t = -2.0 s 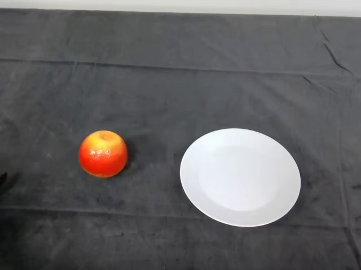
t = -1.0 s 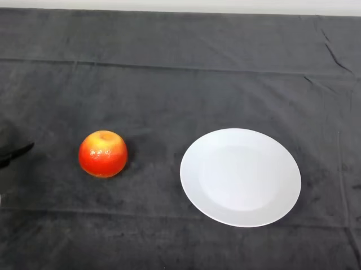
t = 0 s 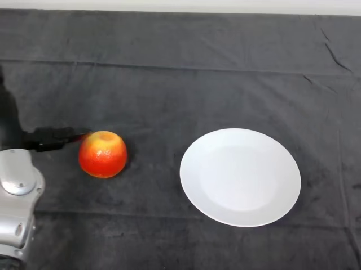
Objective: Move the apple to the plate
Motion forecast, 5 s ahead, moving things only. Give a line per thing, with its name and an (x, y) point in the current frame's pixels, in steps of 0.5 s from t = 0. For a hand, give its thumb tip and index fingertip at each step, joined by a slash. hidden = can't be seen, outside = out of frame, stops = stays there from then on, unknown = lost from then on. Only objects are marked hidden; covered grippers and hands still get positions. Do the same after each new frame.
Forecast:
red and yellow apple: (103, 154) (103, 154) (104, 154) (104, 154) (112, 158) (137, 133) (143, 142) (162, 153) (182, 164) (204, 178) (225, 173)
black five-fingered robot hand: (91, 132)/(0, 44) (123, 150)/(36, 52) (141, 178)/(75, 76) (134, 179)/(121, 115) (139, 168)/(135, 139) (162, 150)/(163, 116) (171, 159)/(171, 125) (187, 170)/(190, 137) (207, 182)/(212, 148) (227, 199)/(234, 167) (232, 214)/(235, 132)

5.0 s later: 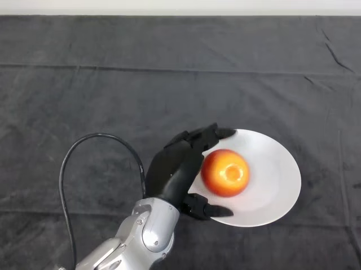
red and yellow apple: (225, 173) (217, 140) (222, 137) (232, 134) (252, 136) (266, 141) (254, 137) (240, 134) (249, 135) (255, 137) (253, 137)
black five-fingered robot hand: (232, 214)/(235, 132) (218, 214)/(205, 93) (188, 168)/(151, 41) (138, 137)/(63, 5) (77, 115)/(0, 0) (12, 105)/(0, 0) outside outside outside outside outside

